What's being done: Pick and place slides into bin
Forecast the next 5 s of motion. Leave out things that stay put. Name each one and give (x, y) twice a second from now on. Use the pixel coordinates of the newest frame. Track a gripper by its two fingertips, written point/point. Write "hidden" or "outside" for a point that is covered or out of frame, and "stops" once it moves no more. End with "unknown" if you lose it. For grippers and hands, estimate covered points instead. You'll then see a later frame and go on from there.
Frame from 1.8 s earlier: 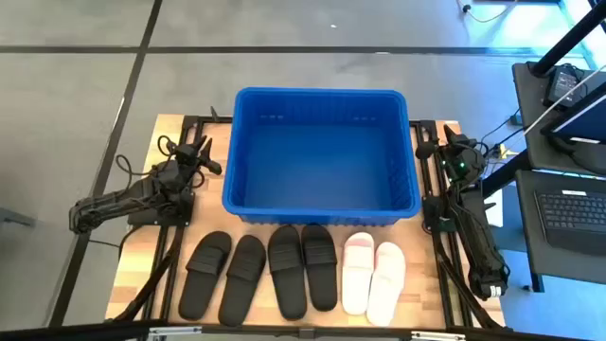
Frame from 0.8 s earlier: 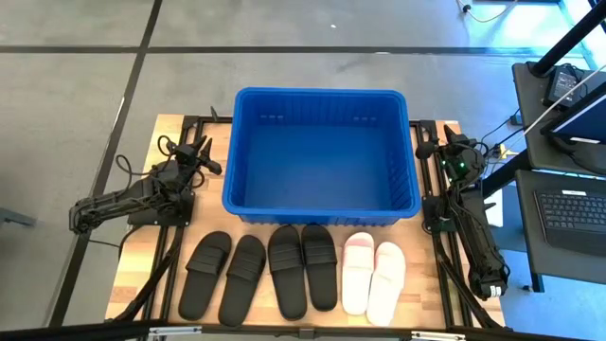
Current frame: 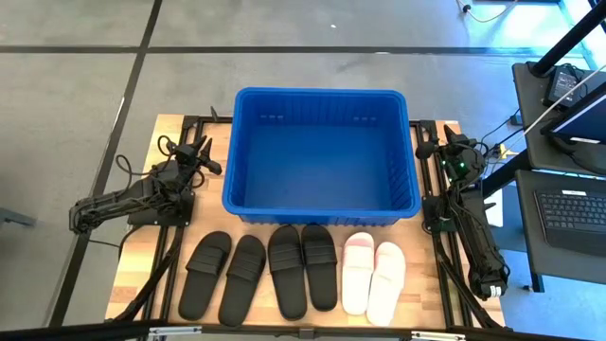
right gripper: (447, 125)/(444, 127) (447, 125)/(444, 127) (447, 125)/(444, 127) (447, 125)/(444, 127) (447, 125)/(444, 127) (447, 125)/(444, 127) (447, 125)/(444, 127) (448, 122)/(445, 124) (446, 127)/(441, 135) (447, 131)/(438, 144) (433, 111)/(425, 123)

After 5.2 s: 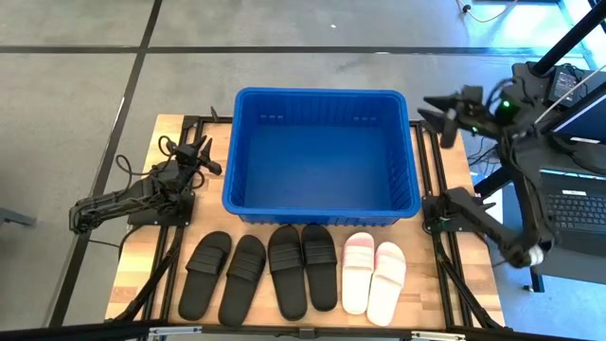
pink slide sandal: (386, 283) (386, 283) (386, 283) (386, 283) (386, 283) (386, 283) (385, 283) (385, 286) (382, 305) (342, 238) (343, 203)
right gripper: (422, 99)/(417, 110) (352, 119)/(349, 135) (371, 177)/(367, 196) (367, 238)/(365, 257) (368, 253)/(365, 272) (379, 263)/(370, 281) (385, 267)/(374, 281) (381, 272)/(376, 277) (376, 281)/(372, 287) (349, 227)/(346, 233) (349, 194)/(347, 201)

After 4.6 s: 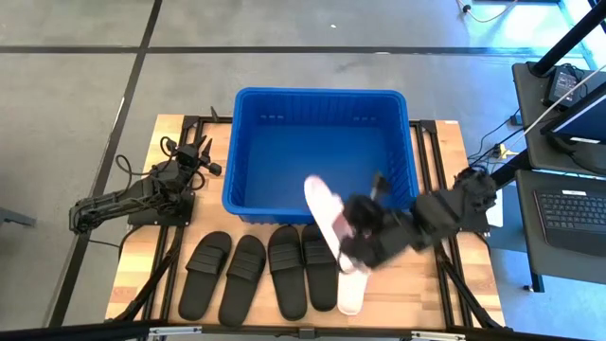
pink slide sandal: (334, 224) (345, 197) (355, 170) (365, 149) (373, 153) stops
right gripper: (344, 216)/(341, 223) (350, 189)/(348, 195) (357, 162)/(355, 168) (363, 141)/(362, 147) (369, 145)/(368, 151) (370, 145)/(369, 152) (371, 145)/(369, 153) (367, 140)/(365, 154) (358, 135)/(354, 151) (346, 141)/(341, 159) (348, 198)/(341, 216)

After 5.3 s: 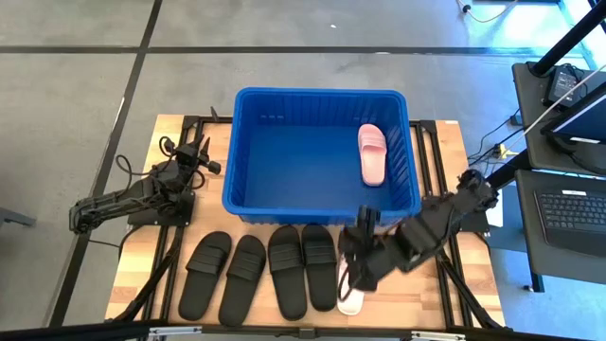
pink slide sandal: (354, 274) (354, 274) (354, 274) (354, 274) (355, 271) (353, 272) (354, 274) (357, 294) (351, 288) (341, 251) (336, 178)
right gripper: (351, 237)/(343, 255) (352, 271)/(334, 278) (353, 280)/(333, 283) (358, 268)/(338, 269) (358, 262)/(342, 264) (351, 264)/(343, 265) (351, 265)/(344, 266) (353, 276)/(346, 277) (349, 268)/(343, 271) (342, 233)/(337, 238) (339, 166)/(335, 171)

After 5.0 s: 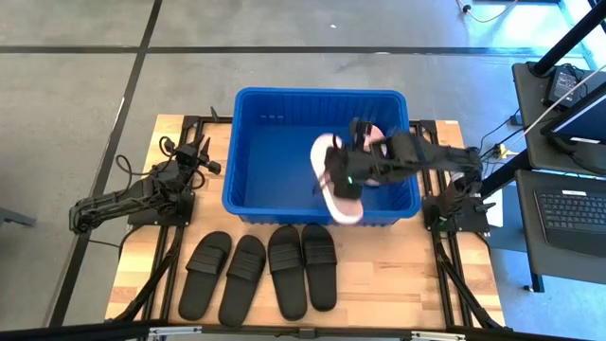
pink slide sandal: (336, 178) (343, 138) (342, 142) (343, 145) (347, 146) (347, 146) (347, 148) (347, 152) stops
right gripper: (339, 166)/(335, 171) (345, 127)/(341, 132) (343, 132)/(340, 136) (345, 135)/(341, 140) (348, 137)/(345, 142) (349, 138)/(345, 142) (349, 139)/(345, 144) (349, 142)/(346, 146) (350, 144)/(345, 149) stops

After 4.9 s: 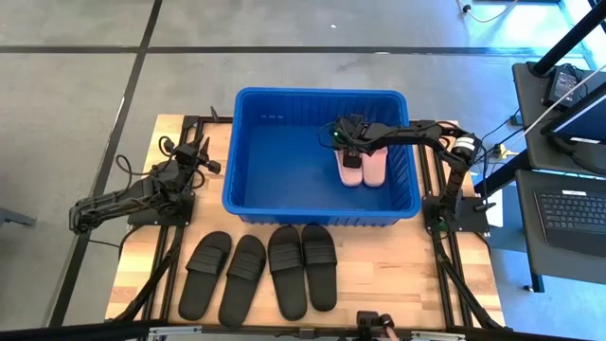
right gripper: (354, 143)/(342, 150) (357, 143)/(340, 150) (359, 142)/(339, 149) (356, 130)/(337, 138) (350, 129)/(335, 140) (338, 167)/(335, 189) (329, 222)/(326, 246) (332, 247)/(324, 271) (335, 249)/(330, 274) (328, 250)/(327, 276) (325, 246)/(326, 272)

